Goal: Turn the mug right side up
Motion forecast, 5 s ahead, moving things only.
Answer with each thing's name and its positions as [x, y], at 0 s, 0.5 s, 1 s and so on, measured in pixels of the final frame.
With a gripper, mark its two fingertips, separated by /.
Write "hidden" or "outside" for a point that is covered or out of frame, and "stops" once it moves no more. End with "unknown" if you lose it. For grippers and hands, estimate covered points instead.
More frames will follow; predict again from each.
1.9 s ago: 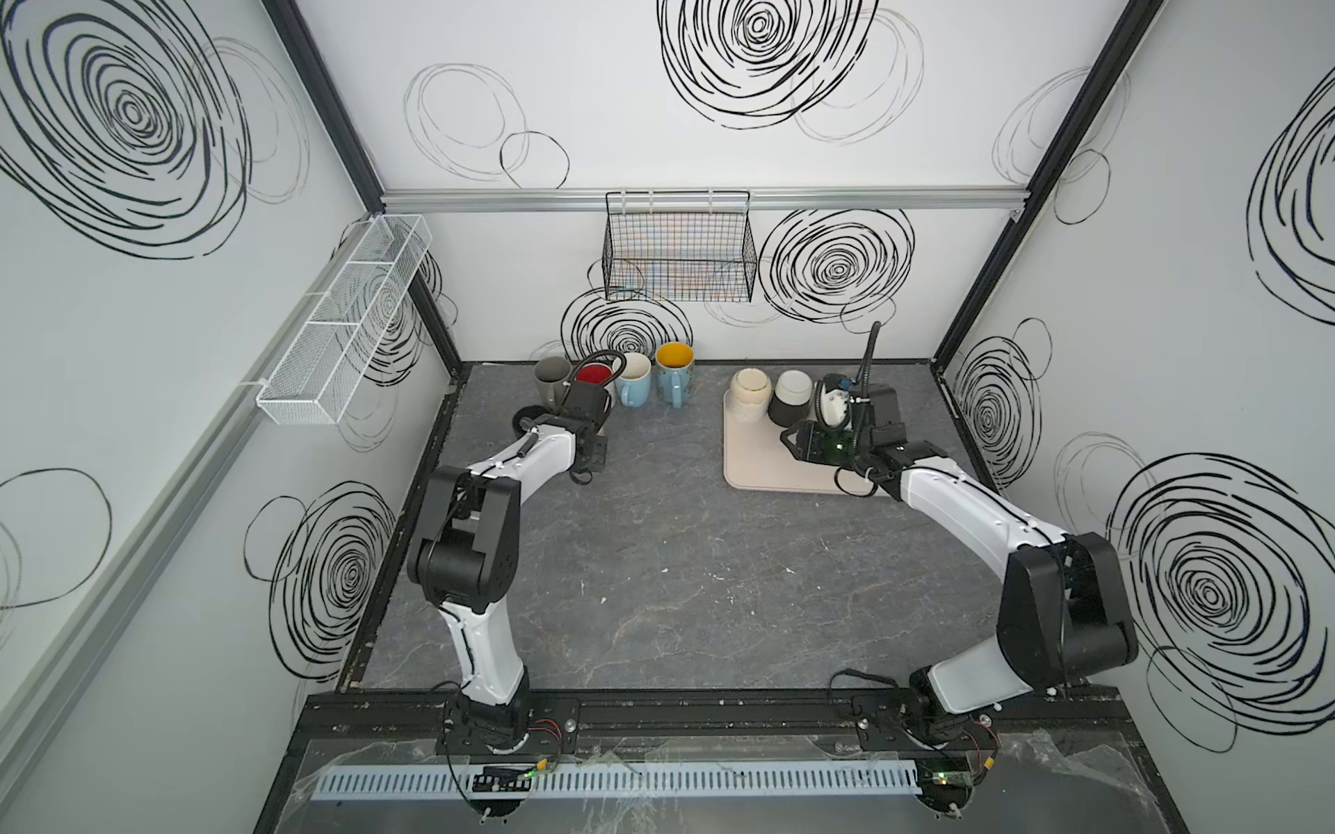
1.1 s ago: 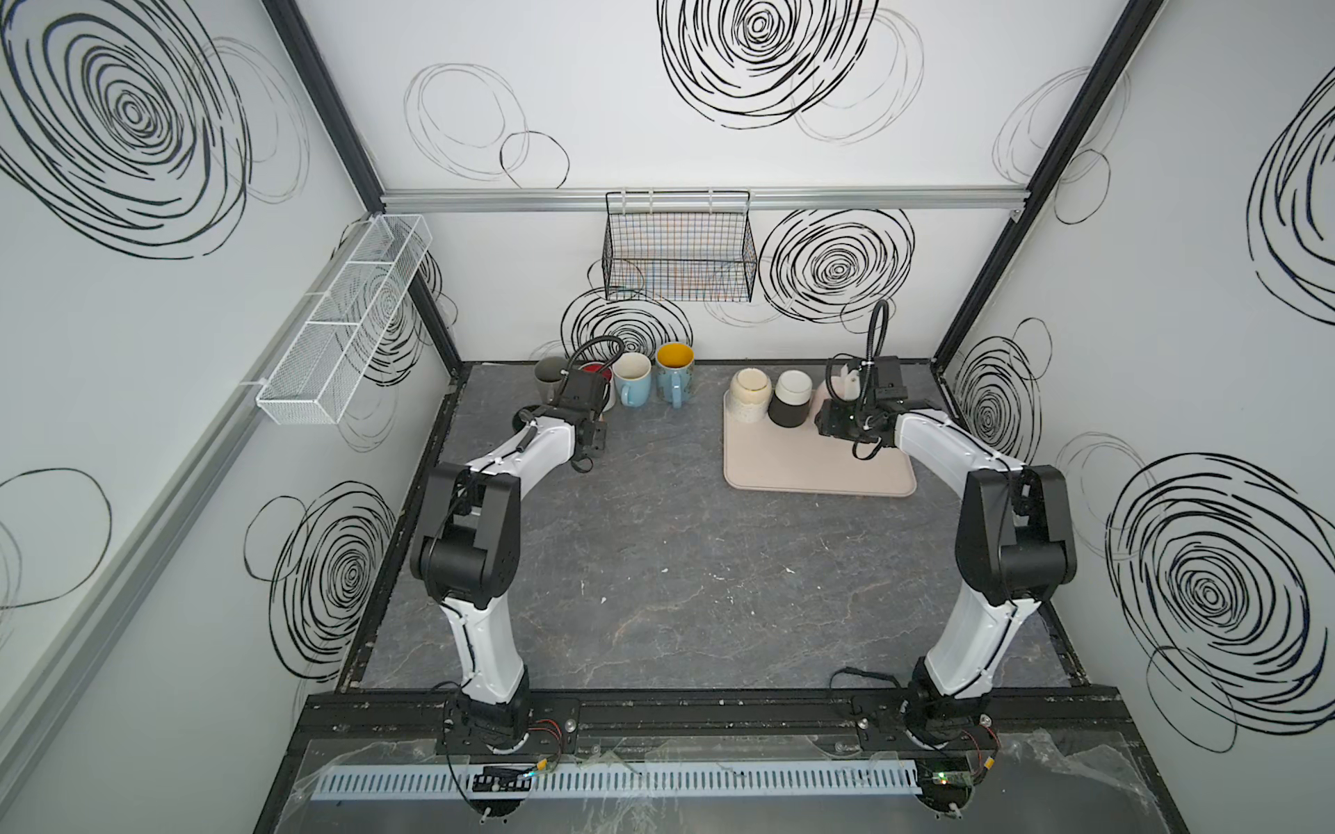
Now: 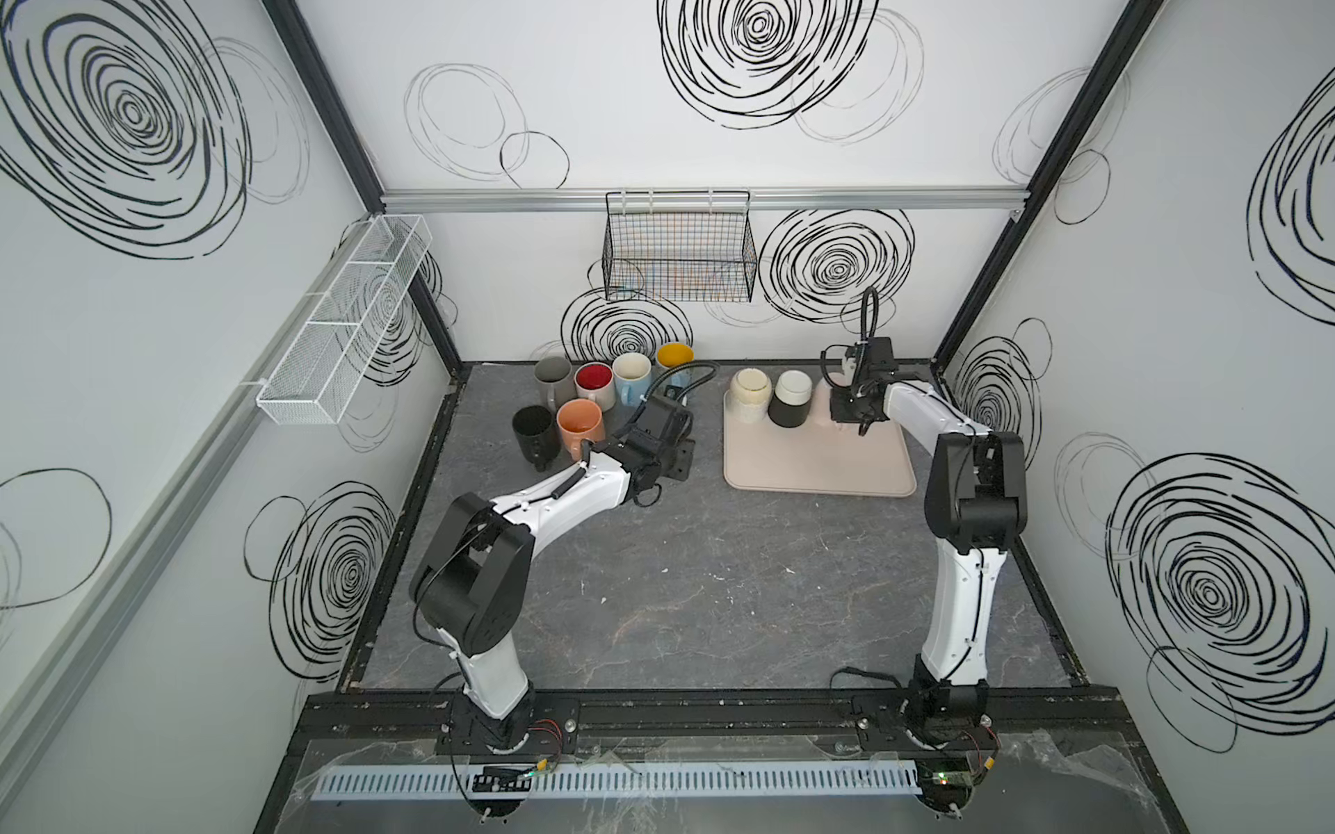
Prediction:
pale pink mug: [832, 404] [827, 428] [822, 452] [801, 442] [757, 426] [734, 415] [729, 407] [724, 403] [694, 407] [657, 414] hidden
robot's left gripper: [663, 445]/[688, 451] [686, 471]/[712, 479] [709, 480]/[736, 486] [696, 478]/[726, 482] [703, 459]/[729, 460] [710, 446]/[729, 445] [721, 443]/[730, 441] [727, 437]/[729, 436] [701, 440]/[705, 439] [650, 441]/[656, 441] [621, 443]/[627, 444]
robot's right gripper: [839, 410]/[850, 410] [846, 428]/[851, 428] [834, 473]/[838, 473] [813, 461]/[817, 463] [775, 442]/[778, 443] [749, 439]/[751, 440] [743, 437]/[744, 438] [739, 431]/[740, 431] [741, 425]/[749, 425] [786, 425]/[800, 430] [797, 424]/[813, 430]

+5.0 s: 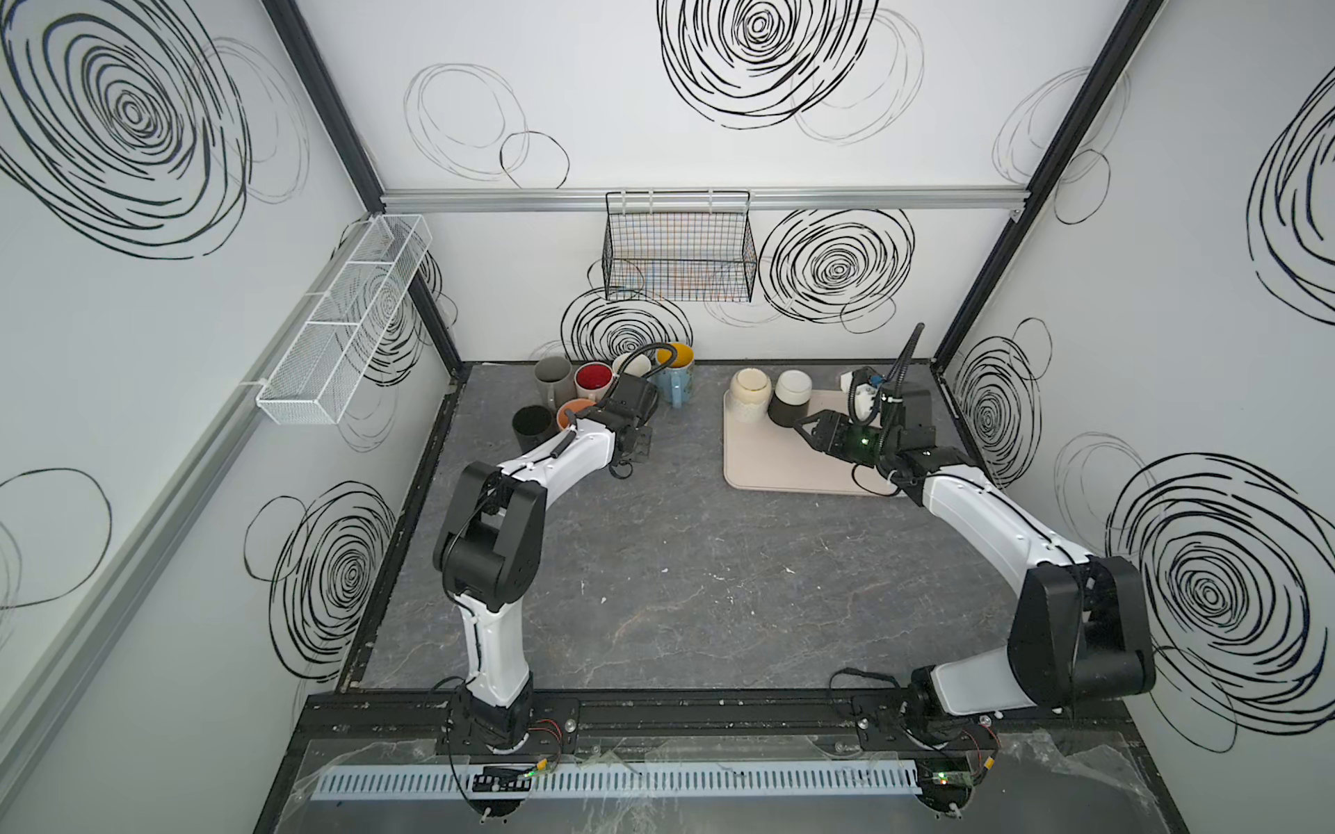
black and white mug: [791, 398] [791, 398] [791, 398] [791, 398] [789, 402] [788, 411] [788, 419] [788, 419] [788, 419] [788, 430] [778, 431]
robot's left gripper: [621, 443]/[627, 444] [614, 444]/[620, 445] [605, 436]/[625, 439] [612, 417]/[639, 421] [650, 418]/[677, 423] [703, 425]/[730, 431] [722, 437]/[748, 442] [731, 442]/[756, 446] [749, 450]/[773, 454] [773, 454]/[797, 458] [761, 447]/[784, 449]
robot's right gripper: [797, 424]/[813, 430] [812, 387]/[829, 395] [811, 354]/[829, 361] [806, 354]/[822, 360] [799, 367]/[812, 371] [804, 399]/[811, 402] [813, 366]/[832, 370] [805, 357]/[826, 358] [793, 359]/[805, 359] [798, 404]/[804, 404] [797, 417]/[803, 418]

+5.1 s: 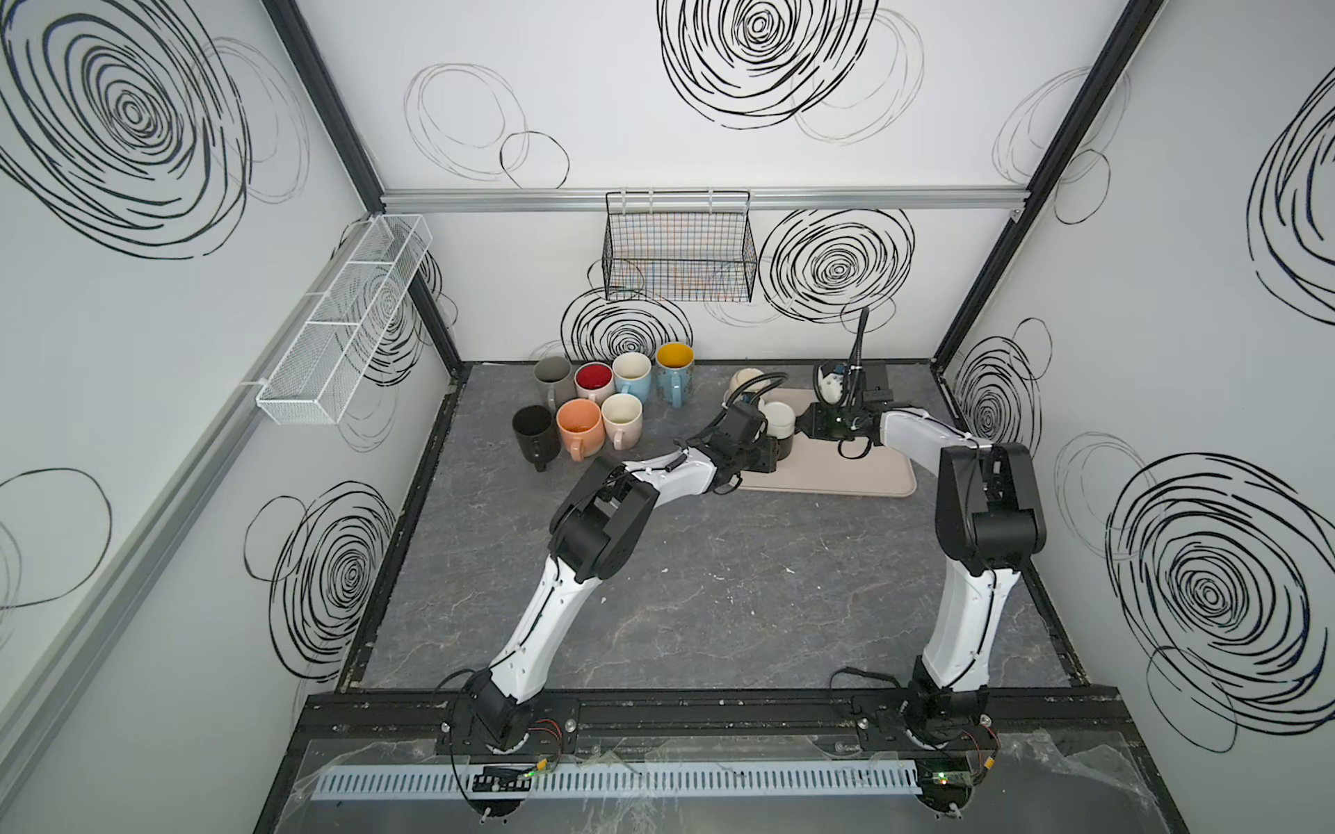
black and white mug: [774, 430] [772, 430] [771, 430] [761, 431] [759, 432] [759, 432] [767, 434] [780, 438] [779, 426] [752, 406] [730, 395]
robot's left gripper: [757, 447]/[780, 448] [742, 446]/[765, 448] [747, 446]/[764, 447] [743, 445]/[760, 446] [716, 455]/[736, 457] [703, 469]/[725, 470] [704, 470]/[726, 472] [704, 476]/[726, 477] [707, 462]/[730, 461] [718, 445]/[732, 439] [734, 441]/[740, 432]
robot's right gripper: [796, 423]/[801, 424] [800, 425]/[806, 425] [794, 411]/[798, 411] [786, 454]/[792, 454] [777, 442]/[799, 439] [770, 446]/[788, 441] [776, 445]/[780, 443] [790, 456]/[794, 456] [789, 448]/[793, 449] [764, 425]/[766, 426] [748, 419]/[750, 419]

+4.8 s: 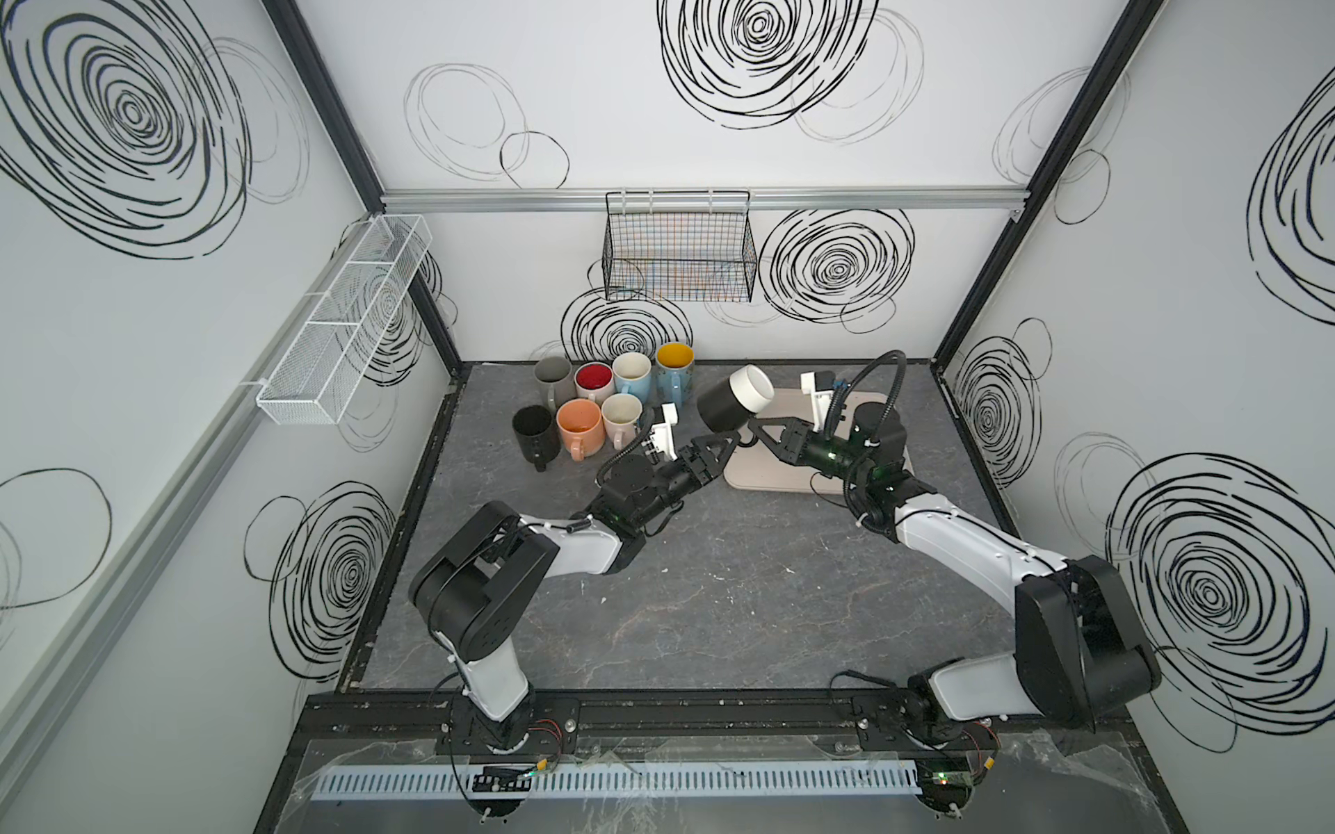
black and white mug: [734, 400] [726, 390] [726, 387] [722, 396] [693, 397] [676, 411] hidden hidden hidden hidden [672, 409]
cream mug: hidden hidden [749, 394] [749, 394] [749, 394] [749, 394] [749, 394] [749, 394] [748, 396] [747, 400] [759, 434]
robot's left gripper: [729, 442]/[739, 434] [739, 430]/[742, 423] [735, 417]/[735, 415] [718, 436]/[720, 433] [686, 422]/[692, 422] [667, 442]/[673, 444] [654, 431]/[661, 433] [644, 422]/[668, 427] [637, 412]/[667, 416] [644, 419]/[675, 425] [697, 437]/[726, 445]
robot's right gripper: [752, 423]/[754, 423] [741, 416]/[743, 417] [743, 413]/[744, 413] [747, 421]/[758, 425] [772, 422]/[786, 429] [787, 416]/[804, 425] [763, 372]/[782, 378] [762, 376]/[783, 380] [751, 353]/[769, 356] [750, 378]/[764, 380] [766, 421]/[781, 425]

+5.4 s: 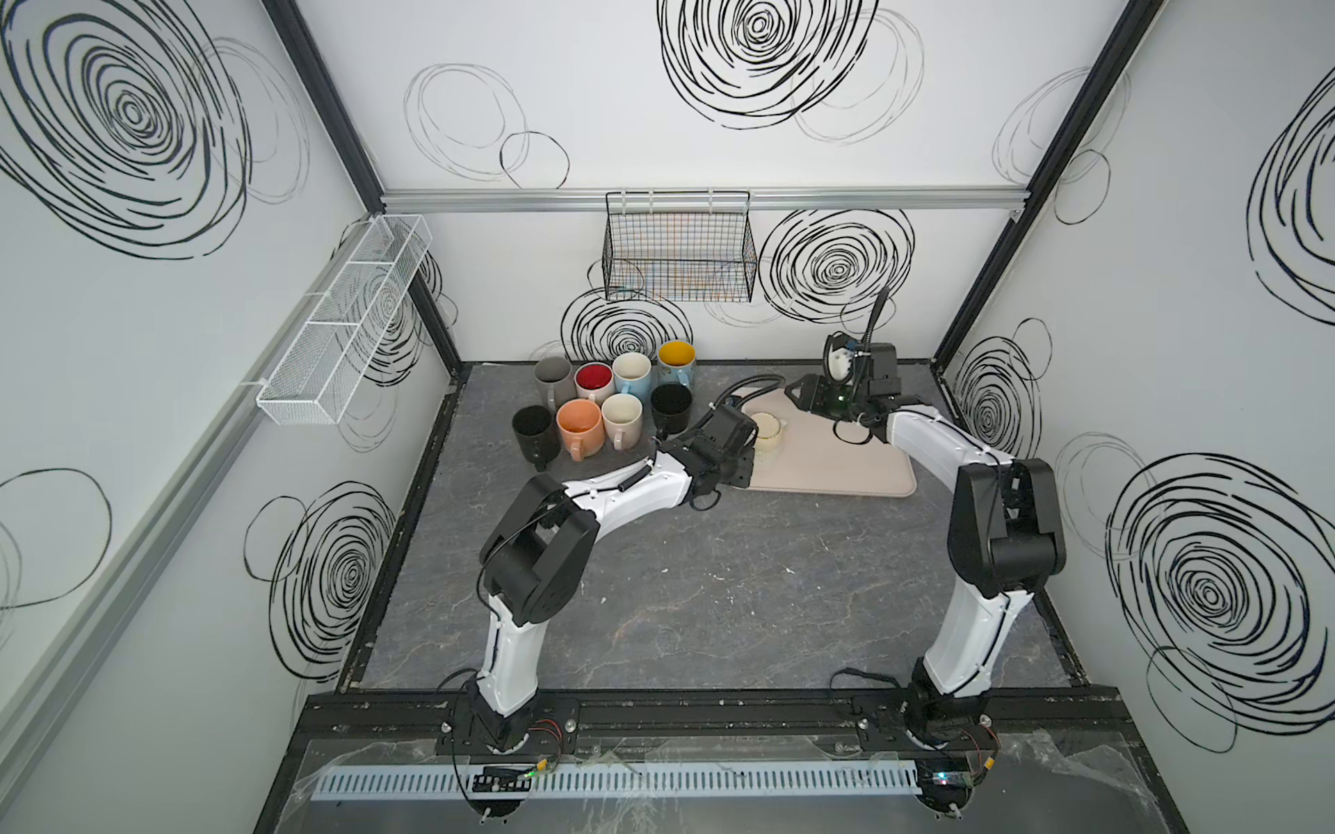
cream mug: [761, 436] [759, 438] [757, 438] [760, 435] [764, 433] [765, 432] [774, 434] [778, 404] [754, 400] stops
robot's left gripper: [725, 455]/[748, 459] [738, 459]/[759, 461] [736, 449]/[754, 450] [719, 459]/[740, 460] [701, 469]/[724, 470] [700, 470]/[723, 471] [699, 469]/[722, 470] [705, 446]/[729, 445] [733, 441]/[748, 438] [745, 442]/[756, 439] [749, 437]/[752, 436]
robot's right gripper: [786, 390]/[803, 395] [772, 413]/[780, 416] [775, 449]/[781, 451] [772, 448]/[796, 446] [758, 469]/[781, 466] [763, 462]/[772, 460] [771, 468]/[778, 467] [777, 433]/[781, 434] [754, 432]/[757, 432] stops

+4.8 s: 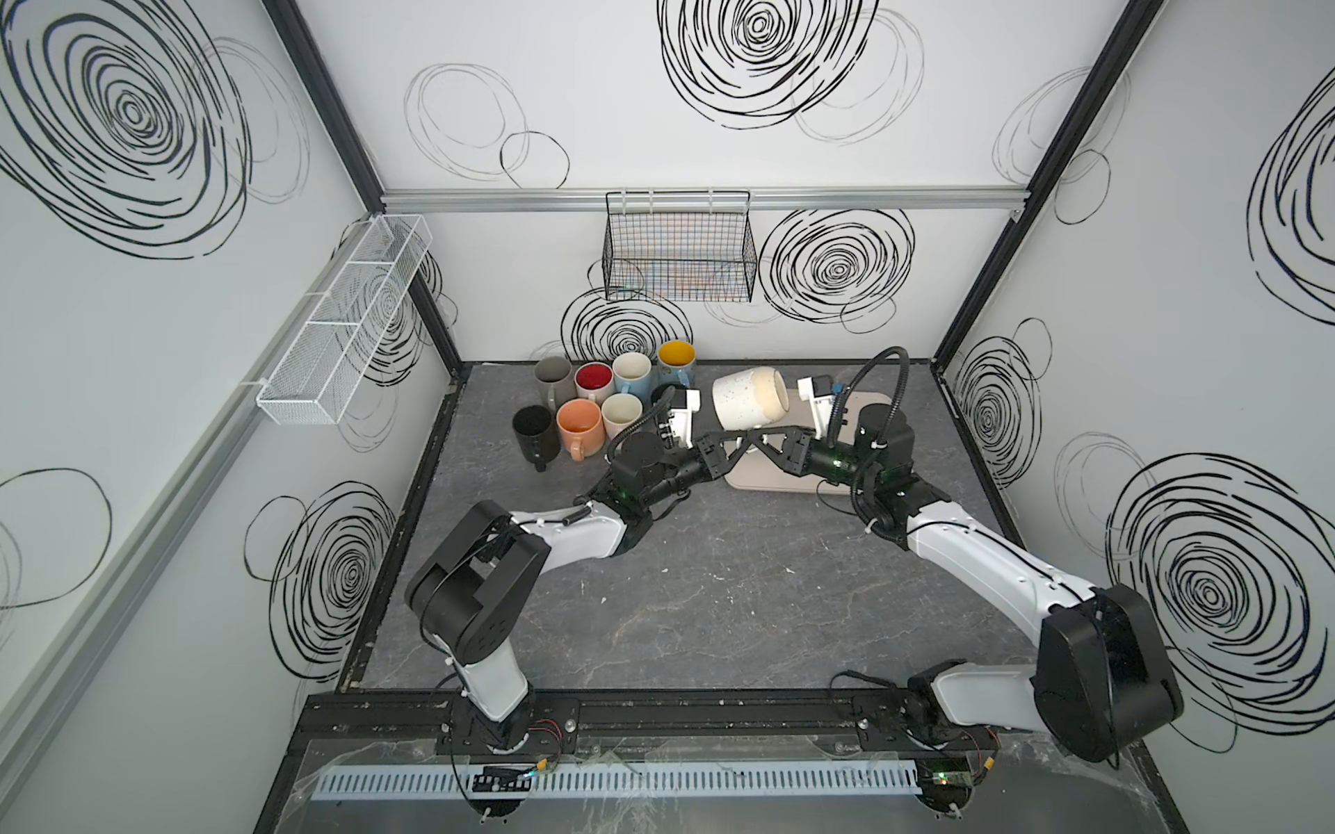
cream mug: [749, 398] [747, 402] [722, 413] [673, 436] [613, 486] [623, 484] hidden hidden [628, 467] stops
robot's left gripper: [751, 436]/[754, 435] [743, 440]/[746, 439] [724, 447]/[728, 445] [675, 470]/[679, 467] [607, 520]/[614, 518] [610, 512]/[618, 513] [613, 499]/[621, 501] [607, 467]/[640, 474] [502, 415]/[561, 408] [499, 500]/[553, 488] [481, 510]/[535, 492]
robot's right gripper: [748, 436]/[751, 435] [743, 438]/[751, 436] [746, 438]/[758, 434] [758, 437]/[776, 433] [763, 444]/[784, 441] [765, 449]/[788, 446] [794, 444]/[824, 441] [849, 434]/[895, 436] [891, 453]/[952, 460] [886, 486]/[944, 497] [896, 492]/[950, 509]

